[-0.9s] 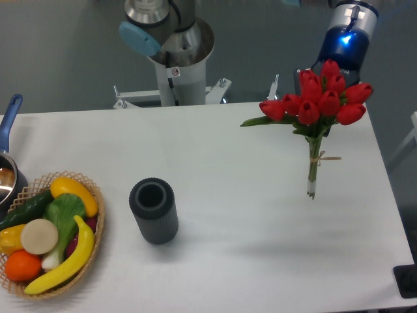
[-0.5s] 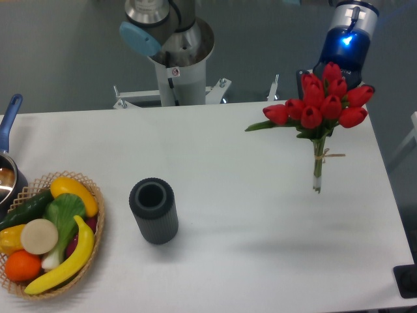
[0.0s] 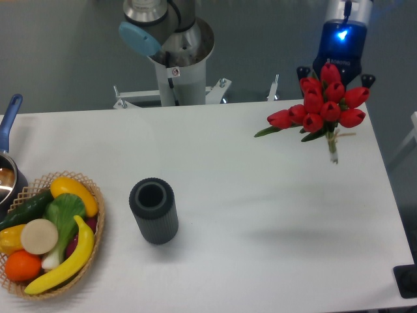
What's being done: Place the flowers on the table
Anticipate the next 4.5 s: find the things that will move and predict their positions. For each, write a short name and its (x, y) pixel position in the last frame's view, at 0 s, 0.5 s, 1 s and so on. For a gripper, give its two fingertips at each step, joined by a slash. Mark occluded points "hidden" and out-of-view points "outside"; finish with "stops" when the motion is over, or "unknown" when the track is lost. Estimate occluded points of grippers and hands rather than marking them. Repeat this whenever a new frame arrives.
red tulip bouquet: (324, 110) (309, 116) (291, 150) (276, 177) (266, 194) (256, 208) (254, 216) (254, 223) (254, 228) (254, 228)
gripper: (335, 126)/(314, 123) (327, 119)/(308, 117) (309, 151)/(292, 146) (299, 175)/(284, 168) (289, 191)/(275, 183) (280, 201)/(267, 192) (269, 211)/(256, 201) (283, 219)/(254, 197) (340, 199)/(301, 184) (372, 151)/(331, 137)

